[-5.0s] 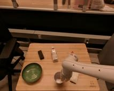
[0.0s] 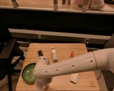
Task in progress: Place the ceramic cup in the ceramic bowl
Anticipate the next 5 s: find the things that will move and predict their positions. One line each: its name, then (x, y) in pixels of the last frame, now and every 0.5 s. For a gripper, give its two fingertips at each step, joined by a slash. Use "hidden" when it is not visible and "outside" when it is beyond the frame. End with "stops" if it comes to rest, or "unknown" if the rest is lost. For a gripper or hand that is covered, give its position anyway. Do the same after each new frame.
white ceramic cup: (41, 85) (40, 83) (39, 82) (39, 80) (38, 78) (37, 77) (36, 75) (35, 74) (34, 72) (33, 71) (33, 69)
robot's right gripper: (49, 84)/(48, 84) (44, 79)/(43, 79) (36, 72)/(35, 73) (37, 67)/(36, 68) (36, 67)/(36, 68) (37, 68)/(36, 68) (38, 67)/(37, 68) (38, 67)/(38, 68) (39, 67)/(38, 68) stops

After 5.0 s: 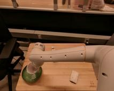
robot's right gripper: (39, 68)/(39, 68) (40, 68)/(39, 69) (40, 68)/(39, 69) (40, 69)/(39, 69) (40, 69)/(40, 69) (40, 69)/(40, 70) (41, 69)/(40, 70) (41, 69)/(40, 70) (41, 69)/(40, 70) (42, 68)/(37, 71) (43, 66)/(32, 74)

